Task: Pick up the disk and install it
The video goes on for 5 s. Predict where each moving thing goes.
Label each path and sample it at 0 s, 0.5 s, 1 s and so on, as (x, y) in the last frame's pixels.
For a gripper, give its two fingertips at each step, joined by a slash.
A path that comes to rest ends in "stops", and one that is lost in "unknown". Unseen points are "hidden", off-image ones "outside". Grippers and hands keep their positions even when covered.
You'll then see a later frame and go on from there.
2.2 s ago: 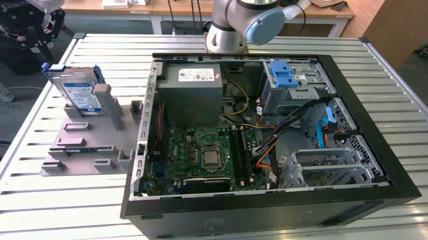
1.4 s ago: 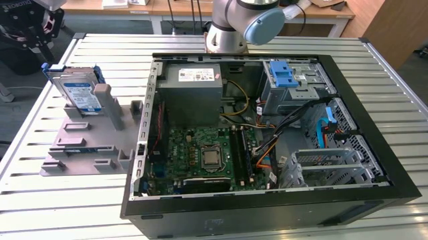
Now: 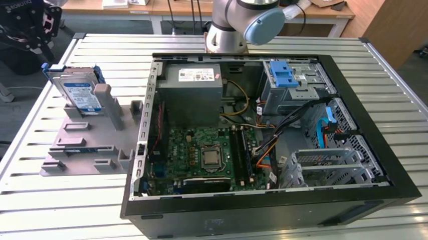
gripper: (51, 61)/(50, 61) (51, 61)/(51, 62) (51, 62)/(51, 62) (51, 62)/(51, 62) (51, 62)/(51, 62) (51, 62)/(51, 62) (52, 62)/(51, 62) (52, 62)/(51, 63) (55, 59)/(49, 66) (58, 57)/(48, 70) (60, 58)/(48, 73)

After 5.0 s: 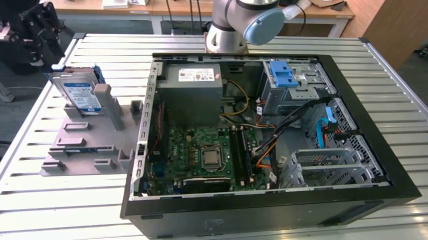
gripper: (60, 58)/(48, 73) (61, 61)/(50, 76) (61, 62)/(51, 76) (61, 62)/(51, 76) (62, 63)/(52, 77) (62, 65)/(53, 80) (63, 67)/(54, 81) (63, 69)/(55, 81) stops

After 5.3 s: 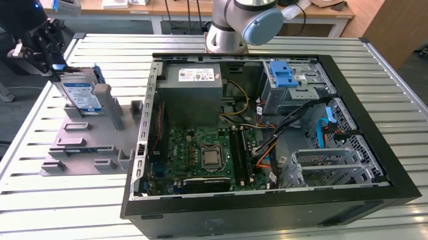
gripper: (64, 71)/(56, 82) (65, 72)/(57, 84) (66, 74)/(59, 86) (67, 76)/(59, 87) stops

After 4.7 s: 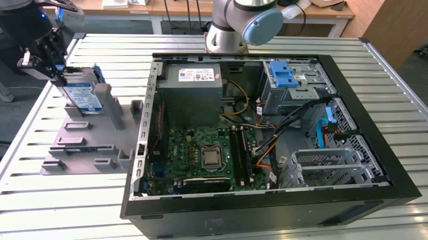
hard disk in blue caddy: (81, 91) (81, 90) (82, 90) (81, 91) (81, 91) (81, 90) (80, 89) (79, 88) (78, 86) stops
gripper: (66, 79)/(62, 87) (66, 79)/(62, 87) (67, 78)/(61, 88) (67, 78)/(61, 88) (66, 79)/(62, 87) (66, 79)/(62, 87) (66, 78)/(61, 86) (65, 76)/(60, 84) (63, 74)/(59, 82) (62, 72)/(58, 80) (61, 71)/(57, 79)

